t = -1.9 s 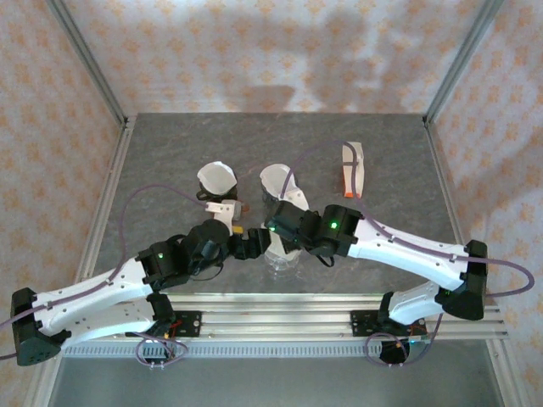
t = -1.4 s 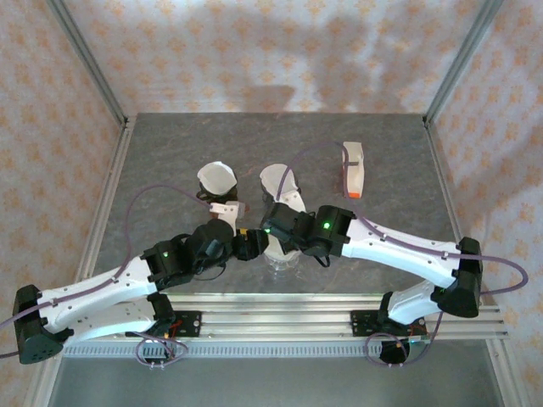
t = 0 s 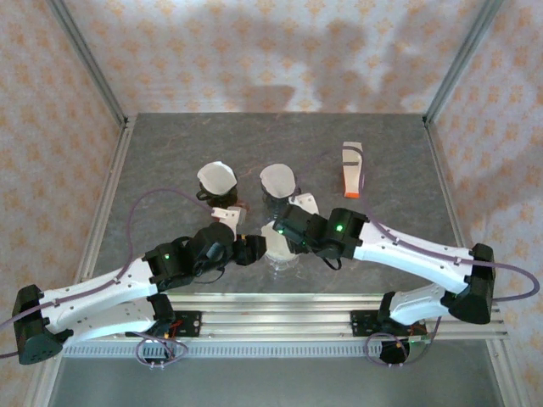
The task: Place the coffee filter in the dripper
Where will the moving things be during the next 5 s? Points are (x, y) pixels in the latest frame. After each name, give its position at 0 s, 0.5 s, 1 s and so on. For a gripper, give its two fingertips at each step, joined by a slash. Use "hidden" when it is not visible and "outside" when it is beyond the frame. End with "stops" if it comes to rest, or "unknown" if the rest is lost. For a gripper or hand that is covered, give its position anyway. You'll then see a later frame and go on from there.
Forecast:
robot's right gripper: (295, 235)/(312, 230) (291, 236)/(312, 231) (282, 237)/(303, 230) (284, 240)/(304, 233) (286, 246)/(307, 238) (286, 246)/(306, 238) (286, 246)/(306, 238) (286, 245)/(306, 237) (293, 238)/(314, 231) (300, 241)/(321, 234) (293, 237)/(315, 230)

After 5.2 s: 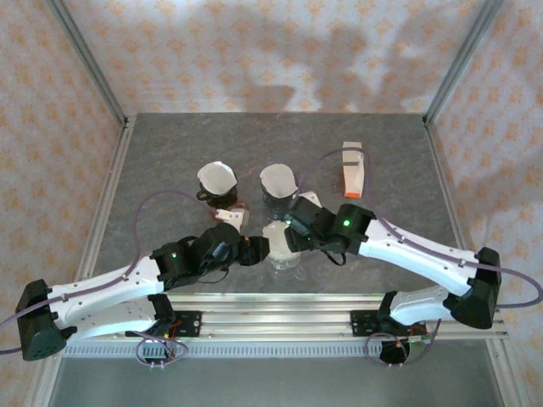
robot's right gripper: (294, 236)/(316, 229) (298, 245)/(318, 238) (293, 239)/(315, 232) (287, 227)/(309, 220) (288, 227)/(309, 220) (299, 234)/(320, 228) (293, 239)/(314, 232) (292, 241)/(313, 234) (284, 248)/(305, 240) (285, 244)/(307, 237) (285, 238)/(307, 232)

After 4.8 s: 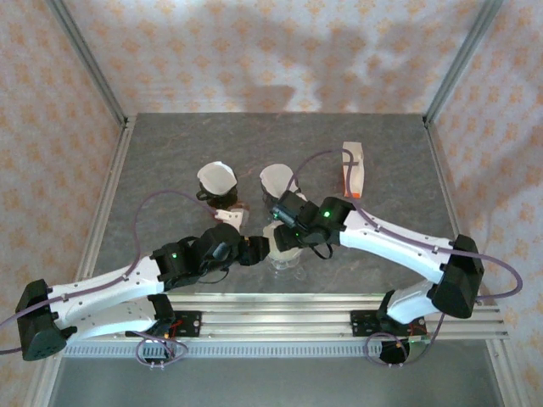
robot's left gripper: (252, 241)/(268, 242) (253, 241)/(268, 242) (253, 241)/(269, 242) (253, 241)/(269, 242) (253, 241)/(269, 242) (251, 241)/(271, 242) (250, 241)/(272, 242) (250, 238)/(272, 239) (215, 214)/(241, 213) (162, 207)/(192, 195) (135, 209)/(166, 193)
robot's right gripper: (283, 239)/(306, 233) (286, 241)/(307, 234) (286, 242)/(307, 235) (290, 240)/(311, 232) (301, 234)/(324, 228) (302, 229)/(325, 223) (301, 228)/(324, 223) (303, 227)/(326, 222) (309, 222)/(333, 218) (321, 216)/(346, 215) (330, 215)/(359, 215)

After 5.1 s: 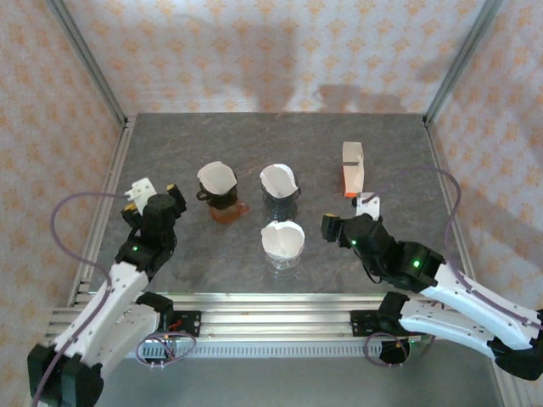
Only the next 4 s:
robot's left gripper: (135, 204)/(167, 189) (143, 202)/(173, 192) (145, 195)/(175, 186) (152, 192)/(182, 185) stops
robot's right gripper: (329, 215)/(358, 215) (332, 216)/(361, 216) (339, 211)/(374, 214) (348, 205)/(383, 211) (373, 191)/(405, 204) (384, 190)/(413, 203) (374, 187)/(402, 197) stops

